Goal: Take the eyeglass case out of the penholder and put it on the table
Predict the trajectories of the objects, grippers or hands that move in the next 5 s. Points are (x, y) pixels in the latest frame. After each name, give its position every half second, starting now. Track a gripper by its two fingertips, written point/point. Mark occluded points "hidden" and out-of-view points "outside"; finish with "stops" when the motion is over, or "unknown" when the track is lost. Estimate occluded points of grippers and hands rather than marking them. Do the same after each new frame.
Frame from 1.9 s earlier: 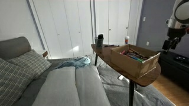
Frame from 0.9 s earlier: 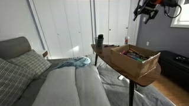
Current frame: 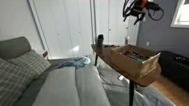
black eyeglass case: (100, 41) (100, 41) (100, 41) (100, 41) (100, 41) (100, 41) (100, 41) (100, 41) (99, 36) (100, 27) (112, 24)
gripper: (134, 24)/(124, 21) (114, 27)/(105, 24) (108, 33)/(100, 31) (109, 34)/(101, 32) (106, 35)/(99, 32) (104, 36)/(98, 33) (103, 36)/(97, 33) (102, 38)/(98, 35) (101, 35)/(99, 33) (101, 20)/(98, 18) (114, 21)/(110, 21)

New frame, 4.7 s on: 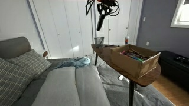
black eyeglass case: (101, 22) (121, 26) (139, 29) (138, 33) (137, 37) (137, 40) (136, 41) (136, 42) hidden hidden hidden
gripper: (104, 18)/(101, 17) (123, 23)/(119, 23) (143, 22)/(138, 24) (152, 26)/(147, 29) (144, 29)/(140, 32) (133, 34)/(130, 37) (136, 35)/(133, 38) (135, 36)/(132, 40) (132, 40)/(129, 43) (129, 43)/(126, 45) (127, 43)/(124, 46)

